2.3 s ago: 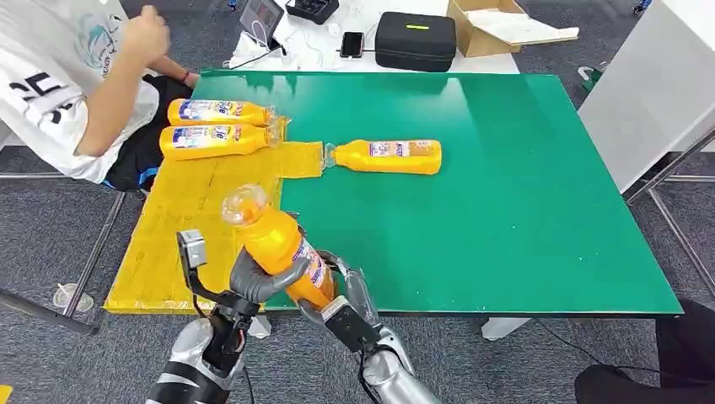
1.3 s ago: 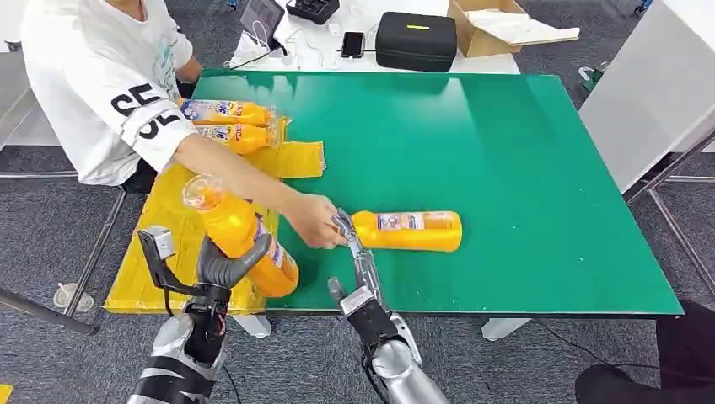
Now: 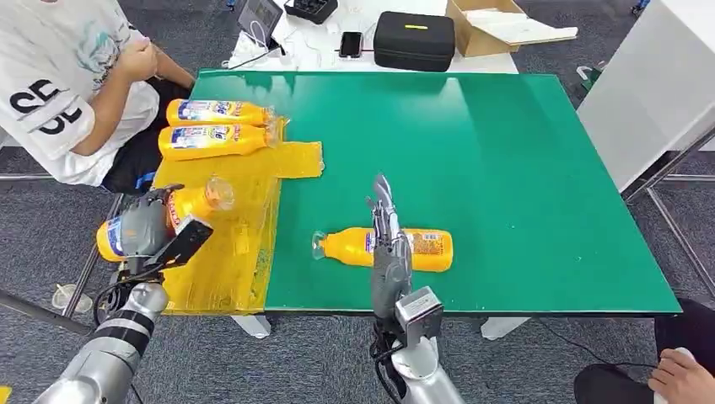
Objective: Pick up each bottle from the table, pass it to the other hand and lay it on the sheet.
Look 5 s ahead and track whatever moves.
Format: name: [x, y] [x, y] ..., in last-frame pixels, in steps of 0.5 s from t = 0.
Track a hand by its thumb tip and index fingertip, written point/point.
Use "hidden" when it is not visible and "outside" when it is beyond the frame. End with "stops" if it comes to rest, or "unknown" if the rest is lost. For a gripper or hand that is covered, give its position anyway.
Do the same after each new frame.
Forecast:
orange detergent bottle: [163, 219] [188, 239] [193, 240] [197, 242] [200, 244] [199, 244] [202, 235] [207, 183] [206, 166] stops
orange detergent bottle: [387, 249] [387, 249] [387, 249] [387, 249] [387, 249] [387, 249] [387, 249] [384, 248] [372, 250] [364, 252] [356, 254]
left robot hand: [177, 227]/[175, 187] [223, 251]/[218, 215] [232, 254]/[228, 214] [240, 258]/[238, 211] [240, 257]/[242, 208] [193, 200]/[148, 166] [172, 205]/[101, 171] [180, 210]/[107, 173] [191, 208]/[124, 169] [198, 209]/[134, 170] [205, 210]/[142, 173]
right robot hand: [380, 237]/[381, 174] [373, 243]/[366, 179] [368, 249]/[358, 184] [361, 255]/[349, 188] [354, 259]/[339, 192] [343, 253]/[365, 190] [384, 252]/[407, 188] [407, 266]/[416, 204] [411, 278]/[410, 218] [405, 282]/[404, 226] [397, 284]/[397, 233]
human hand (seated person's right) on the left: [145, 40]/[152, 44] [136, 35]/[142, 37] [141, 42]/[146, 43] [144, 49]/[149, 49] [128, 47]/[136, 51] [121, 95]/[129, 101] [152, 189]/[166, 189] [162, 160]/[175, 161] [158, 123]/[171, 125] [160, 116]/[170, 121] [165, 116]/[171, 124]
second person's hand: [678, 350]/[661, 354] [688, 348]/[669, 350] [701, 352]/[686, 360] [710, 351]/[699, 364] [706, 331]/[694, 350] outside outside outside outside outside outside

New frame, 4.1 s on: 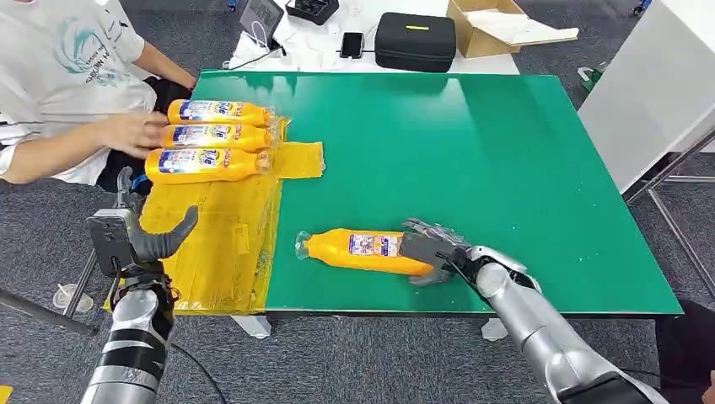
orange detergent bottle: [370, 251] [362, 252] [355, 254] [379, 223] [401, 188] [335, 221] [301, 240] [279, 256] [279, 259] [279, 262] [272, 260]
left robot hand: [193, 208]/[127, 169] [200, 209]/[136, 171] [206, 210]/[144, 173] [205, 215]/[151, 181] [210, 225]/[175, 191] [259, 248]/[256, 198] [275, 260]/[263, 214] [280, 266]/[282, 204] [285, 269]/[285, 214] [291, 271]/[287, 225] [285, 265]/[280, 223]
right robot hand: [411, 280]/[409, 221] [403, 282]/[402, 227] [395, 285]/[396, 234] [403, 269]/[424, 224] [407, 253]/[451, 211] [356, 280]/[390, 231] [329, 297]/[357, 246] [307, 313]/[332, 260] [304, 318]/[331, 267] [301, 323]/[330, 274] [304, 321]/[324, 259]
human hand (seated person's right) on the left: [156, 116]/[170, 119] [161, 116]/[170, 122] [166, 116]/[171, 124] [167, 120]/[170, 128] [164, 126]/[169, 133] [159, 131]/[164, 137] [161, 128]/[166, 134] [166, 121]/[170, 128] stops

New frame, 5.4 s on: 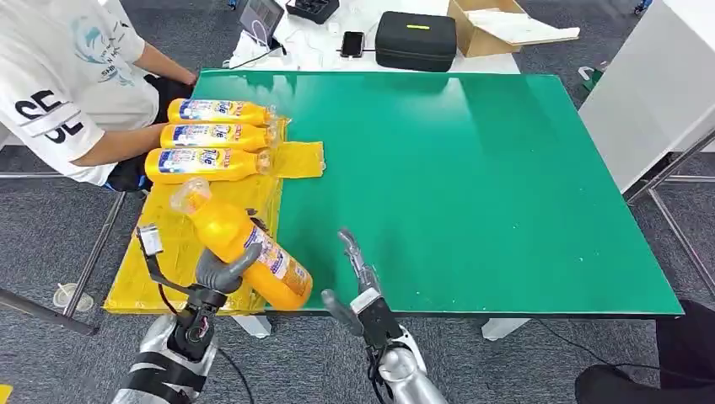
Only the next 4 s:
orange detergent bottle: [246, 248] [163, 196] [177, 185] [204, 235] [204, 238] stops
left robot hand: [259, 247]/[250, 211] [198, 201]/[145, 179] [201, 204]/[190, 155] [229, 248]/[229, 213] [232, 252]/[234, 213] [238, 266]/[236, 203] [215, 256]/[228, 194] [177, 232]/[191, 178] [96, 167]/[68, 140]
right robot hand: [325, 294]/[343, 231] [400, 254]/[407, 195] [392, 248]/[399, 180] [365, 261]/[355, 199] [354, 268]/[340, 204] [349, 271]/[334, 209] [348, 276]/[333, 214] [351, 279]/[337, 219] [364, 281]/[360, 225]
human hand (seated person's right) on the left: [166, 125]/[170, 132] [164, 110]/[171, 115] outside outside [89, 9]/[102, 16] [206, 31]/[222, 37] [225, 29]/[241, 35] [242, 27]/[257, 33] [245, 29]/[260, 33]
second person's hand: outside [712, 353]/[702, 362] [690, 340]/[673, 343] [690, 344]/[673, 346] [698, 347]/[680, 349] [711, 349]/[699, 363] outside outside outside

